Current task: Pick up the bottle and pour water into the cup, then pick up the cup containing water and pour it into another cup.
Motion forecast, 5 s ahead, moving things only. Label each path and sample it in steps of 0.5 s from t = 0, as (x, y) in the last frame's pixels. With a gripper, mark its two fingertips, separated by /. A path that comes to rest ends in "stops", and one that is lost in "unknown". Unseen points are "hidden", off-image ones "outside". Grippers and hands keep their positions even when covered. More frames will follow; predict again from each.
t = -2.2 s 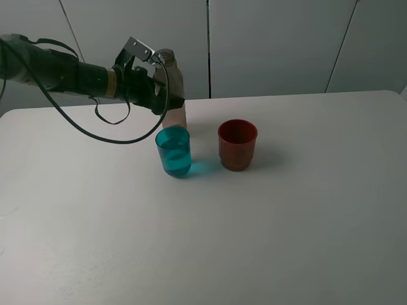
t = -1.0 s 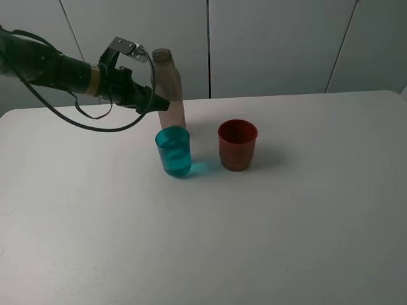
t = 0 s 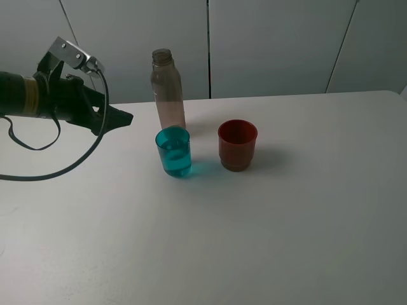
black robot gripper: (133, 117)/(106, 98) (125, 138)/(98, 118) (127, 152)/(101, 131) (136, 167)/(114, 143) (144, 177)/(127, 151) (147, 171)/(131, 146) (157, 171)/(141, 147) (166, 170)/(150, 147) (176, 167)/(160, 145) (183, 168)/(167, 146) (187, 165)/(171, 143)

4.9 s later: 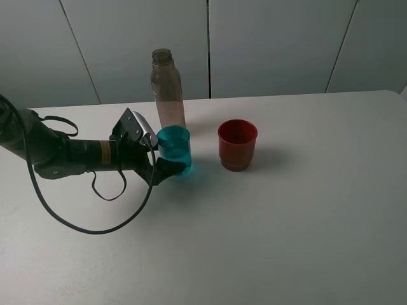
teal translucent cup: (174, 151) (174, 151) (174, 151) (174, 151) (176, 151) (178, 151) (180, 141) (184, 124) (188, 108) (199, 81) (210, 72)
black robot gripper: (186, 165)/(170, 143) (189, 163)/(173, 141) (193, 157)/(176, 136) (194, 161)/(178, 139) (198, 161)/(182, 139) (199, 159)/(184, 140) (200, 149)/(187, 131) (205, 134)/(190, 116) (209, 119)/(194, 101) (219, 96)/(203, 77) (228, 89)/(212, 68)

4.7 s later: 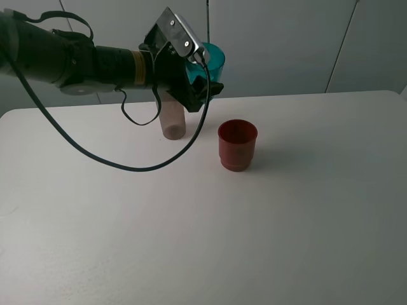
teal translucent cup: (204, 69) (213, 73) (219, 75) (218, 76) (217, 79) (219, 82) (220, 85) (221, 87) (223, 89) stops
black robot gripper: (224, 85)/(207, 66) (231, 91)/(215, 68) (234, 95)/(220, 69) (230, 98)/(220, 68) (227, 101)/(220, 68) (226, 105)/(223, 69) (224, 109)/(225, 70) (224, 111)/(226, 71) (225, 113)/(229, 72) stops

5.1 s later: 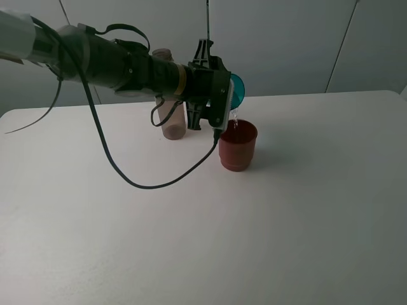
teal translucent cup: (224, 90) (225, 91) (227, 92) (228, 93) (228, 93) (229, 94) (233, 94) (234, 95) (235, 94) (236, 92) (239, 91)
black robot gripper: (222, 113)/(230, 72) (222, 114)/(232, 74) (221, 114)/(235, 75) (221, 114)/(237, 76) (220, 114)/(238, 76) (218, 114)/(239, 76) (220, 113)/(244, 77) (220, 112)/(246, 77) (220, 109)/(249, 76) (220, 106)/(252, 75) (224, 106)/(253, 73)

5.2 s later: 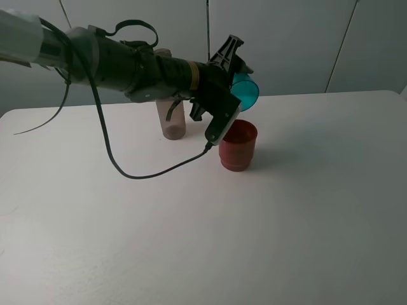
teal translucent cup: (240, 91) (231, 52) (208, 71) (182, 116) (168, 139) (159, 152) (163, 154) (163, 157) (162, 160) stops
black robot gripper: (226, 108)/(252, 71) (236, 75)/(235, 37) (224, 94)/(208, 62) (202, 133)/(183, 108) (188, 153)/(172, 129) (179, 165)/(166, 141) (183, 167)/(170, 143) (183, 171)/(170, 146) (183, 174)/(170, 148) (182, 169)/(169, 143) (179, 154)/(166, 126)

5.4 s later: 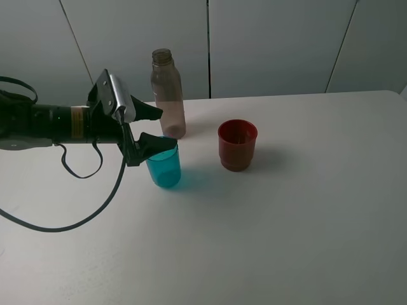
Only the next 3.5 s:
black robot gripper: (177, 142)/(163, 112) (158, 110)/(129, 83) (119, 91)/(79, 66) (35, 109)/(0, 83) outside outside outside outside

